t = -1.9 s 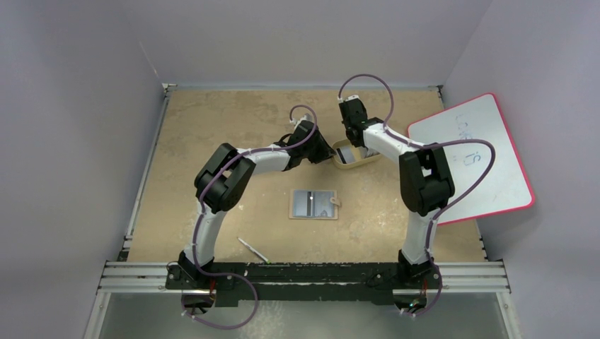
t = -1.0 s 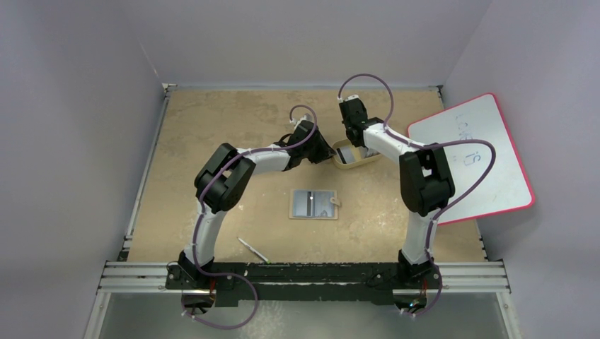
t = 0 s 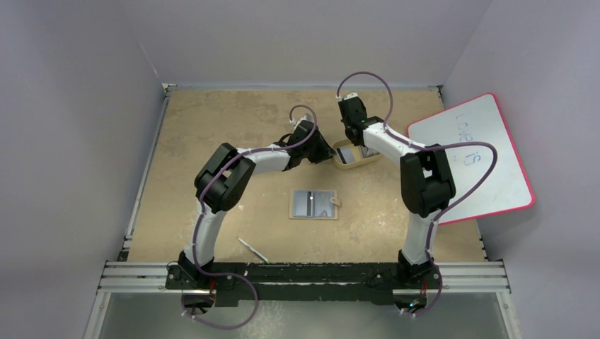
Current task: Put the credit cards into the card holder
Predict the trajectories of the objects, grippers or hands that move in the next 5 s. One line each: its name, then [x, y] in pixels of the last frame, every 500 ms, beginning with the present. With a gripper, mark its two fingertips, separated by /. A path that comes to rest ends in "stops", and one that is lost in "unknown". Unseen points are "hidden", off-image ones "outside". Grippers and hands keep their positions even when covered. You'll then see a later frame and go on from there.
silver printed credit card: hidden [356, 151] [355, 151] [354, 152] [354, 153] [354, 153] [354, 153] [354, 153] [357, 150] [345, 141] [326, 139]
robot's left gripper: [332, 156]/[335, 154] [331, 156]/[335, 154] [332, 156]/[335, 154] [332, 156]/[335, 154] [332, 156]/[335, 154] [332, 156]/[335, 154] [332, 156]/[335, 154] [332, 156]/[336, 154] [331, 156]/[336, 154] [320, 146]/[329, 140] [314, 147]/[321, 141]
robot's right gripper: [365, 135]/[367, 134] [368, 134]/[368, 134] [355, 136]/[371, 130] [364, 141]/[371, 138] [366, 139]/[369, 138] [361, 140]/[375, 135] [367, 145]/[374, 143] [368, 143]/[370, 143] [363, 136]/[363, 136] [350, 136]/[350, 136] [331, 139]/[331, 139]

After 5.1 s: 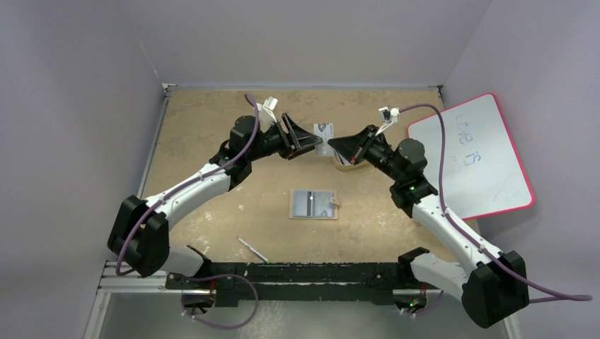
silver printed credit card: [323, 139] [320, 145] [300, 182] [303, 189] [305, 196] [308, 203] stops
robot's left gripper: [314, 146]/[320, 139] [314, 143]/[315, 143] [297, 180]/[298, 180] [303, 200]/[304, 200] [305, 202]/[306, 202] [305, 199]/[306, 199] [304, 202]/[305, 202] [305, 203]/[306, 203] [305, 202]/[306, 202] stops
robot's right gripper: [329, 140]/[329, 140] [327, 149]/[330, 148] [328, 174]/[338, 176] [331, 194]/[339, 194] [334, 199]/[336, 199] stops

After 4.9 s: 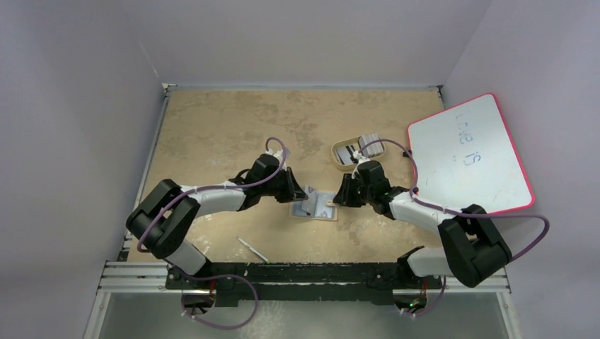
silver printed credit card: [308, 200] [310, 202] [312, 203] [315, 203] [316, 204] [316, 205] [320, 205] stops
robot's left gripper: [307, 197]/[307, 197] [307, 201]/[308, 201] [311, 200]/[311, 200] [311, 201]/[311, 200] [312, 202]/[315, 201] [309, 200]/[316, 197] [313, 201]/[320, 199] [319, 201]/[326, 199] [306, 198]/[316, 196] [292, 197]/[306, 194] [293, 198]/[307, 195]

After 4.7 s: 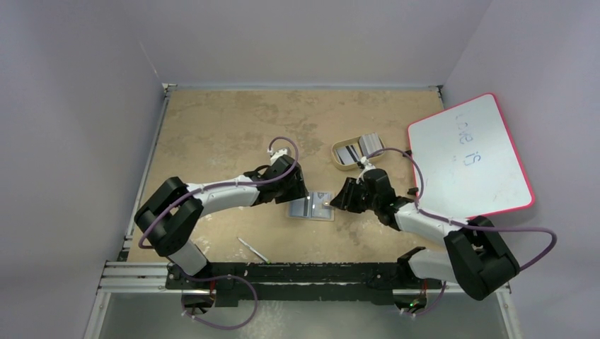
robot's left gripper: [293, 197]/[307, 193] [296, 198]/[310, 195] [303, 201]/[316, 197] [310, 200]/[322, 196] [317, 195]/[329, 190] [324, 195]/[335, 190] [322, 193]/[334, 189] [287, 177]/[304, 174] [270, 187]/[290, 184] [272, 194]/[292, 192] [275, 196]/[294, 194]
robot's right gripper: [331, 203]/[337, 204] [330, 202]/[336, 203] [329, 203]/[336, 204] [329, 202]/[335, 203] [330, 201]/[336, 202] [333, 200]/[340, 201] [343, 178]/[355, 181] [361, 131]/[378, 132] [363, 146]/[379, 143] [370, 145]/[379, 143] [373, 143]/[377, 142]

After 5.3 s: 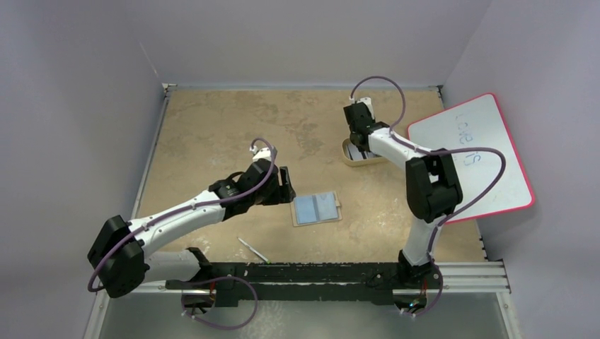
grey credit card with black stripe: [358, 151] [354, 141] [326, 184] [321, 197] [322, 205] [320, 206] [317, 207] [322, 205] [328, 203] [326, 203] [316, 203]
robot's left gripper: [277, 196]/[294, 194] [281, 201]/[295, 200] [281, 211]/[295, 209] [286, 209]/[296, 208] [289, 209]/[294, 208] [290, 209]/[292, 208] [290, 208]/[292, 208] [291, 208]/[292, 208] [292, 208]/[294, 208] [303, 210]/[306, 209] [295, 213]/[297, 212]
robot's right gripper: [373, 141]/[373, 141] [356, 137]/[356, 137] [326, 183]/[326, 183] [321, 196]/[321, 196] [323, 202]/[323, 202] [320, 202]/[320, 202] [316, 205]/[317, 205] [318, 203]/[324, 204] [323, 201]/[332, 203] [320, 202]/[329, 203] [308, 202]/[317, 203]

